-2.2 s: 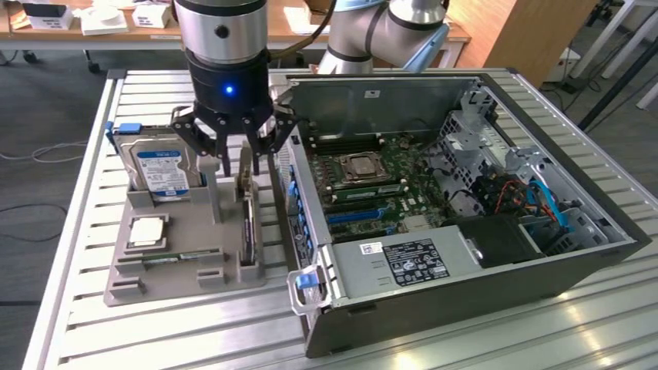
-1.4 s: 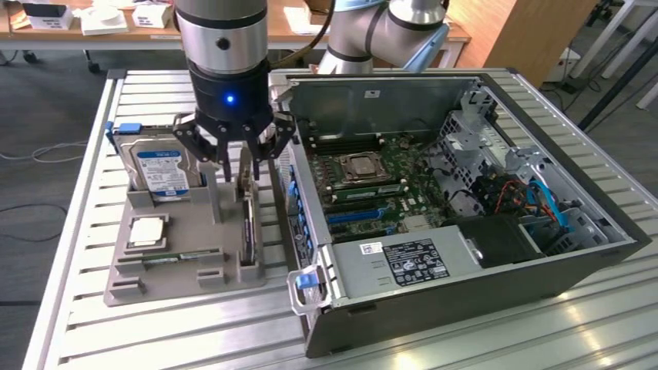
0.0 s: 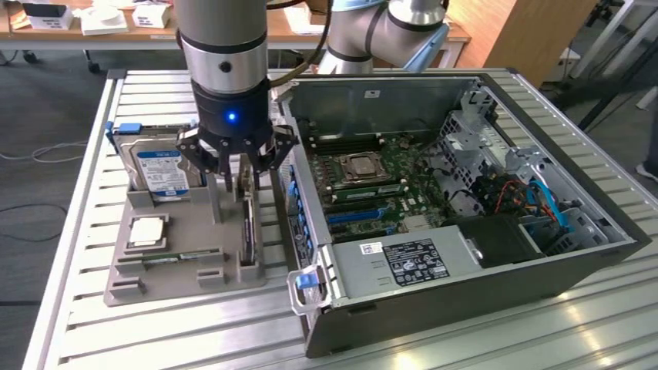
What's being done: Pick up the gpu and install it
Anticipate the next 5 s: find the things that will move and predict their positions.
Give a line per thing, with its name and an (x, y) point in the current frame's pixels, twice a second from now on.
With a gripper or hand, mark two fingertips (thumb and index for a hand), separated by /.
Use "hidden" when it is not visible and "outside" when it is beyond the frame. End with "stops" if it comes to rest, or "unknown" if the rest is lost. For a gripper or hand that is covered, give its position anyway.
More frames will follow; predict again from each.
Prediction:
robot gripper: (229, 191)/(257, 189) (229, 193)/(257, 191) (230, 195)/(257, 193) (230, 196)/(257, 194) (230, 199)/(257, 197) (230, 201)/(258, 199) (231, 203)/(258, 201) (231, 206)/(258, 203) stops

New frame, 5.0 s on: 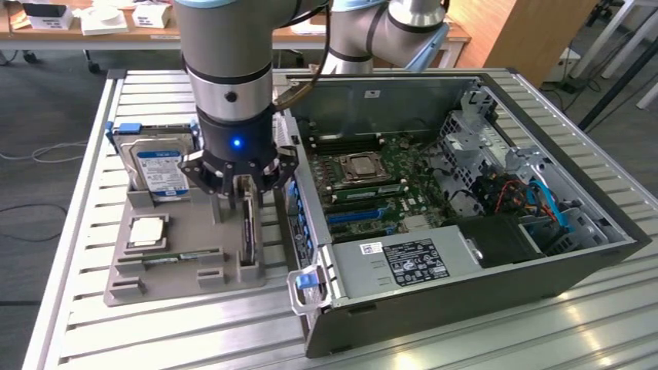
human hand: outside outside outside outside outside outside outside (134, 300)/(120, 281) (131, 300)/(117, 281) (139, 308)/(135, 275) (166, 327)/(188, 258)

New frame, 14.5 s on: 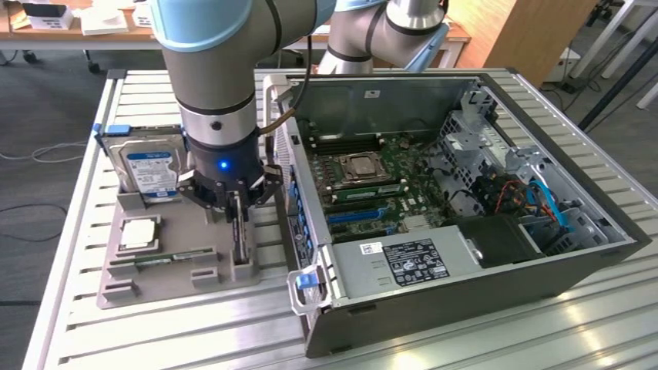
graphics card: (239, 211) (239, 211) (238, 210) (238, 208) (238, 206) (237, 202) (236, 198) (236, 196) stops
robot gripper: (229, 223)/(246, 222) (229, 223)/(246, 222) (229, 222)/(246, 221) (229, 220)/(246, 219) (228, 217)/(246, 216) (228, 214)/(246, 213) (227, 210)/(245, 209) (227, 206)/(245, 205) stops

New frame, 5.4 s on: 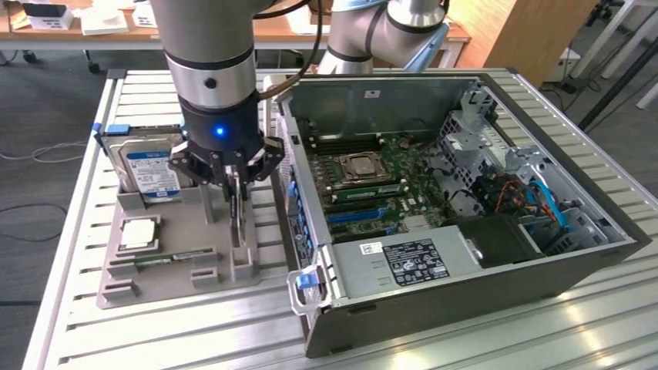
graphics card: (236, 191) (236, 189) (236, 186) (235, 178) (234, 169) (233, 159) (232, 149) (231, 138) (230, 128) (230, 121) (229, 114)
robot gripper: (227, 201)/(245, 200) (228, 198)/(246, 197) (228, 195)/(246, 194) (227, 187)/(245, 186) (226, 178)/(245, 177) (225, 168)/(244, 167) (224, 158)/(243, 157) (222, 148)/(242, 147) (221, 139)/(242, 138) (220, 131)/(241, 130) (219, 125)/(241, 124)

